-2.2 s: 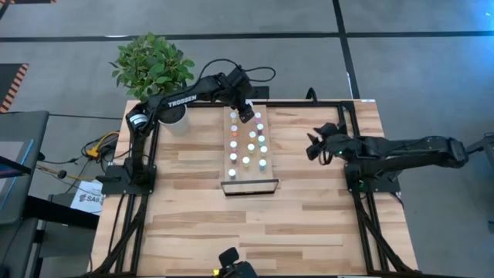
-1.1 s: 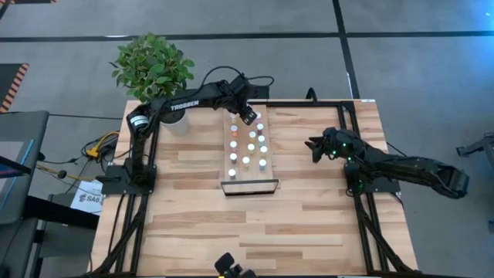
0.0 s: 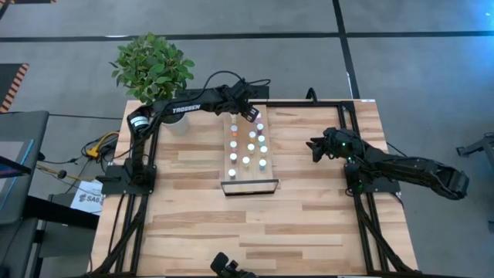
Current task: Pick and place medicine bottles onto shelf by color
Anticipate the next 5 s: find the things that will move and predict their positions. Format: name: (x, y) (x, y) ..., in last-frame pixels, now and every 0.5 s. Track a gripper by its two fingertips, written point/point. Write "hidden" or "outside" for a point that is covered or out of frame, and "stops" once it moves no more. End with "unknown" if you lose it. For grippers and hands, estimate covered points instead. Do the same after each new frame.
robot's left gripper: (242, 104)/(248, 108) (241, 102)/(248, 106) (241, 105)/(248, 108) (243, 105)/(250, 109) (243, 107)/(251, 110) (243, 106)/(252, 110) (241, 96)/(250, 100) (239, 96)/(248, 104) (229, 122)/(234, 130) (214, 132)/(217, 139) (206, 138)/(210, 146)

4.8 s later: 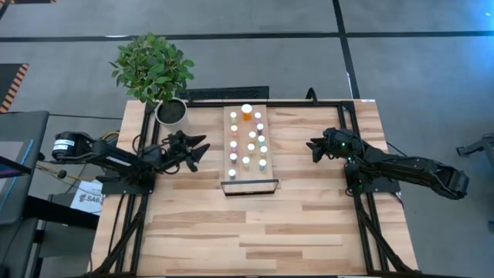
robot's left gripper: (207, 136)/(211, 143) (204, 137)/(209, 144) (202, 135)/(207, 141) (201, 143)/(205, 150) (193, 145)/(197, 152) (187, 138)/(190, 145) stops
robot's right gripper: (305, 142)/(310, 139) (305, 142)/(310, 139) (305, 142)/(310, 139) (305, 142)/(310, 139) (305, 142)/(310, 139) (305, 142)/(310, 139) (305, 142)/(310, 139) (307, 139)/(312, 135) (312, 131)/(316, 127) (319, 123)/(323, 119) (320, 122)/(324, 119)

